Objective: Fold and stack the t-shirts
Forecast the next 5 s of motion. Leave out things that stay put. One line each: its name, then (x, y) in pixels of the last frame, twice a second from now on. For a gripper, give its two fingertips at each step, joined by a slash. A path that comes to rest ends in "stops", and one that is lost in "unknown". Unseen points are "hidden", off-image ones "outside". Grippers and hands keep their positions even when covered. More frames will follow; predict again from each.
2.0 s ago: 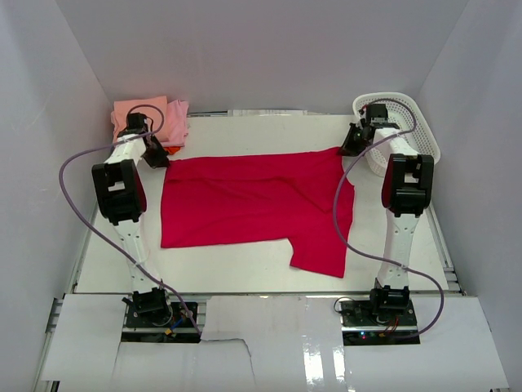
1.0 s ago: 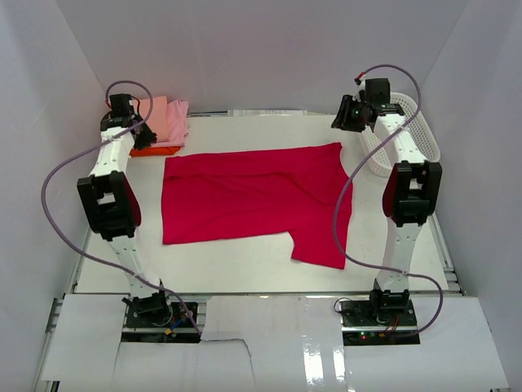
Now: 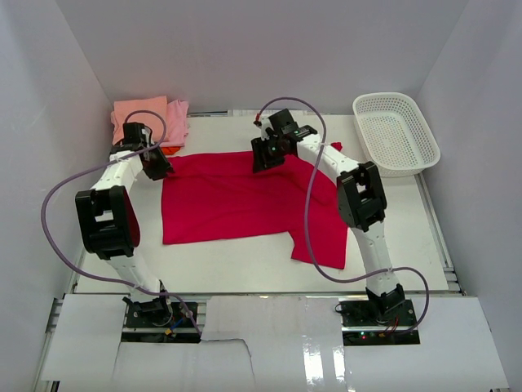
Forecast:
robot's right gripper: (254, 171)/(263, 169) (258, 174)/(269, 169) (304, 160)/(315, 159) (301, 172)/(311, 171) (306, 173)/(316, 173) (305, 174)/(314, 174) (308, 174)/(308, 174) (302, 182)/(302, 182) (289, 203)/(292, 203) (284, 201)/(289, 200) (254, 166)/(261, 163)

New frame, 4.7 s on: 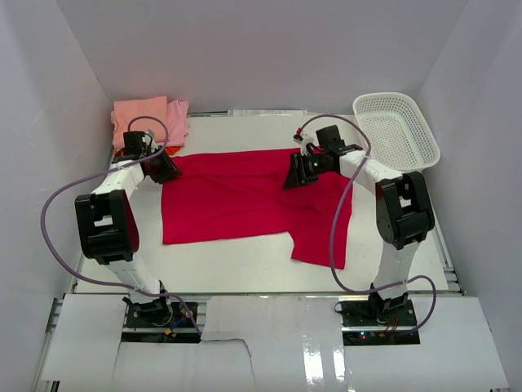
robot's left gripper: (176, 176)/(181, 173) (170, 177)/(175, 172) (175, 184)/(180, 180) (176, 193)/(180, 188) (169, 187)/(173, 181) (165, 181)/(169, 175) (167, 178)/(172, 168) (167, 181)/(173, 167) (172, 182)/(174, 168) (173, 183)/(174, 168) (171, 180)/(171, 165)
robot's right gripper: (282, 187)/(289, 187) (244, 168)/(253, 164) (250, 174)/(250, 174) (251, 177)/(251, 177) stops

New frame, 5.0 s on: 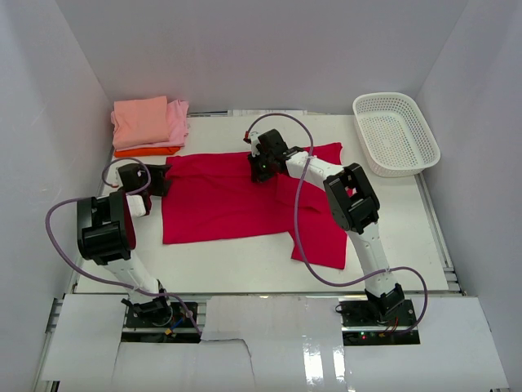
robot's left gripper: (171, 180)/(171, 165) (174, 180)/(173, 165) (178, 177)/(177, 164) (172, 171)/(171, 158) (173, 172)/(172, 160) (173, 175)/(173, 163) (173, 176)/(173, 163) (173, 173)/(174, 168) (162, 156)/(162, 156) (160, 154)/(160, 154) (175, 173)/(175, 172)

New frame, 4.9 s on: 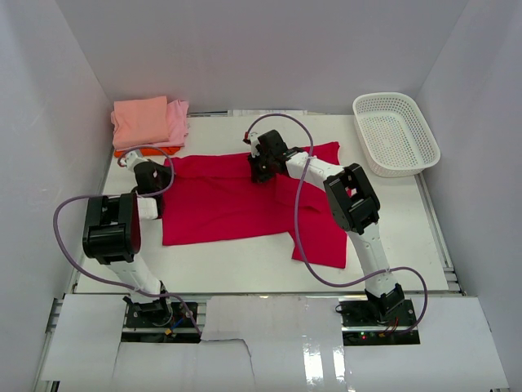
robot's left gripper: (170, 168)/(170, 168) (170, 181)/(171, 180) (159, 174)/(167, 165) (145, 161)/(154, 149) (154, 151)/(163, 142) (158, 147)/(166, 139) (163, 145)/(172, 138) (168, 147)/(176, 140) (168, 158)/(176, 152) (167, 160)/(174, 154) (168, 161)/(173, 157)
robot's right gripper: (253, 181)/(253, 181) (258, 183)/(258, 183) (264, 180)/(264, 180) (284, 149)/(287, 148) (304, 147)/(320, 148) (322, 152)/(340, 153) (332, 152)/(348, 154) (338, 152)/(338, 152) stops

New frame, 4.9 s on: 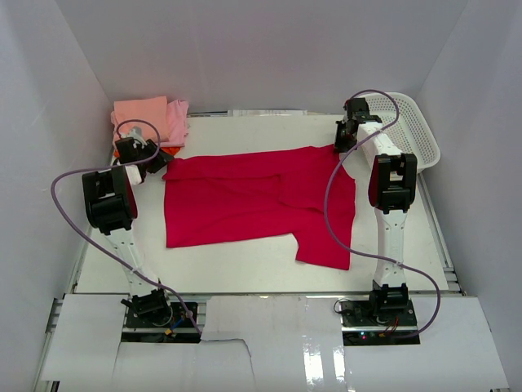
robot's left gripper: (168, 161)/(173, 157) (173, 159)/(173, 159) (166, 159)/(166, 159) (159, 161)/(159, 161) (153, 160)/(157, 157) (139, 146)/(144, 141) (151, 149)/(155, 144) (161, 184)/(170, 172) (170, 220)/(187, 203) (170, 232)/(189, 217) (169, 236)/(188, 221)
robot's right gripper: (335, 152)/(335, 152) (335, 152)/(335, 152) (337, 152)/(337, 152) (338, 153)/(338, 153) (336, 152)/(343, 153) (337, 139)/(351, 141) (328, 145)/(346, 150) (320, 186)/(339, 192) (332, 231)/(355, 236) (335, 259)/(357, 265) (333, 263)/(349, 270)

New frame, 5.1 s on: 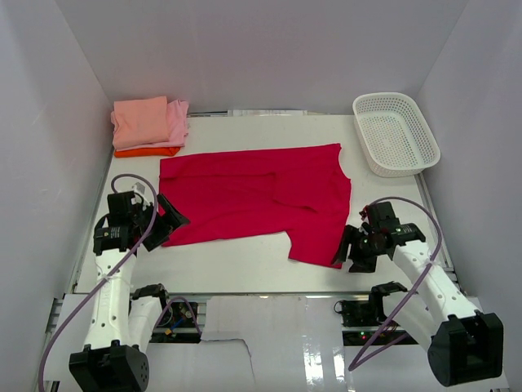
red t-shirt: (261, 198) (261, 198) (261, 198) (260, 198) (260, 198) (260, 198) (260, 198) (261, 198) (260, 197) (258, 195) (256, 189)
robot's left gripper: (169, 236)/(188, 221) (170, 234)/(188, 218) (168, 232)/(187, 217) (166, 242)/(182, 221) (159, 252)/(170, 229) (161, 258)/(168, 238) (162, 251)/(167, 234) (165, 244)/(166, 240) (169, 246)/(169, 246) (165, 240)/(165, 240) (159, 221)/(159, 221)
robot's right gripper: (333, 263)/(349, 269) (332, 264)/(343, 269) (335, 263)/(337, 264) (336, 255)/(336, 255) (337, 254)/(337, 254) (338, 251)/(338, 251) (339, 252)/(339, 252) (339, 251)/(339, 251) (340, 234)/(340, 234) (340, 215)/(340, 215) (344, 188)/(344, 188)

